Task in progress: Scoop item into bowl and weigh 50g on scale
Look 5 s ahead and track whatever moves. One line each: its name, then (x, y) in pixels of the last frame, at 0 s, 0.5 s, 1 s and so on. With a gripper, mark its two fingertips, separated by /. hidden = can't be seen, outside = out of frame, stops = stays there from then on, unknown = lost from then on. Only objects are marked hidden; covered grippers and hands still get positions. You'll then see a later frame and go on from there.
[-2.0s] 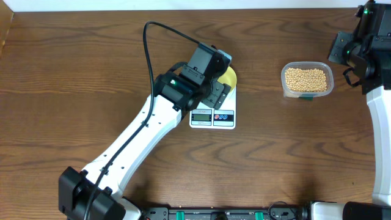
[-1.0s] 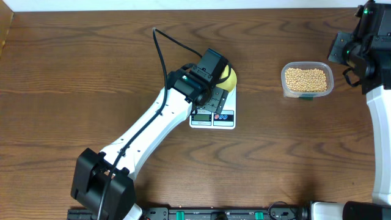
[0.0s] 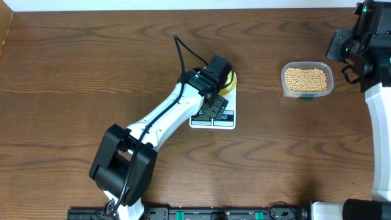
robot's left gripper: (197, 99)/(217, 111) (197, 101)/(217, 113) (196, 100)/(216, 112) (198, 96)/(218, 108) (188, 108)/(208, 121) (202, 95)/(221, 109) (207, 96)/(226, 110) (201, 100)/(220, 113) (200, 95)/(220, 108) (208, 76)/(228, 91) (214, 86)/(231, 102)

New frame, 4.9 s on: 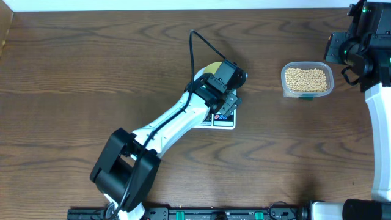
yellow bowl: (219, 79) (218, 80) (217, 81) (215, 83) stops
robot's left gripper: (214, 85)/(231, 101) (211, 90)/(229, 105) (209, 92)/(228, 107) (207, 92)/(226, 106) (205, 93)/(224, 107) (206, 86)/(227, 101) (207, 85)/(227, 99) (197, 94)/(218, 107) (199, 104)/(220, 117) stops
robot's right gripper: (340, 44)/(340, 44) (340, 44)/(340, 44) (340, 44)/(340, 44) (340, 44)/(340, 44) (340, 44)/(340, 44) (340, 43)/(340, 43) (332, 29)/(332, 29) (329, 30)/(329, 30) (330, 27)/(330, 27) stops

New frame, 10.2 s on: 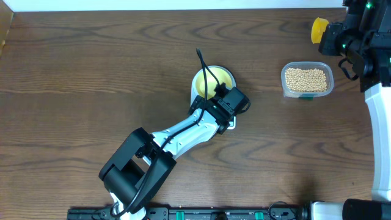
yellow measuring scoop: (324, 32) (324, 32) (324, 32) (324, 31) (324, 31) (324, 31) (323, 33) (321, 36) (317, 38) (313, 40) (319, 53)
robot's left gripper: (197, 105)/(217, 116) (197, 105)/(217, 116) (199, 106)/(218, 119) (191, 92)/(216, 105) (167, 93)/(191, 109) stops
robot's right gripper: (329, 30)/(329, 30) (329, 30)/(329, 30) (329, 30)/(329, 30) (329, 30)/(329, 30) (330, 29)/(330, 29) (330, 29)/(330, 29) (329, 30)/(329, 30) (325, 34)/(325, 34) (316, 38)/(316, 38) (318, 36)/(318, 36) (325, 48)/(325, 48)

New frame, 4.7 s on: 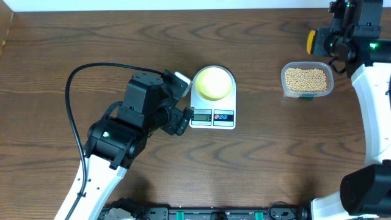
yellow measuring scoop: (318, 43) (320, 60) (319, 73) (315, 77) (313, 79) (312, 80) (312, 81) (315, 80) (320, 78) (320, 73) (312, 67)
robot's right gripper: (322, 39)/(322, 39) (325, 54)/(325, 54) (323, 66)/(323, 66) (317, 75)/(317, 75) (307, 80)/(307, 80) (311, 81)/(311, 81) (319, 82)/(319, 82) (328, 82)/(328, 82) (335, 80)/(335, 80) (342, 79)/(342, 79) (341, 72)/(341, 72)

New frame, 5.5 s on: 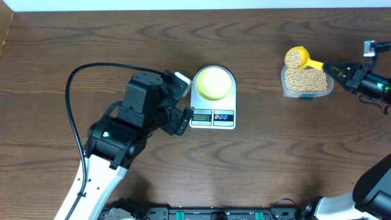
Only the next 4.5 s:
yellow measuring scoop: (304, 61) (279, 61) (253, 61) (237, 61) (235, 60) (231, 60) (226, 62) (226, 63) (223, 66) (222, 67)
robot's right gripper: (324, 66)/(324, 66) (297, 63)/(297, 63) (269, 62)/(269, 62) (256, 60)/(256, 60) (256, 59)/(256, 59) (248, 60)/(248, 60) (242, 62)/(242, 62) (243, 64)/(243, 64) (239, 67)/(239, 67) (237, 69)/(237, 69)

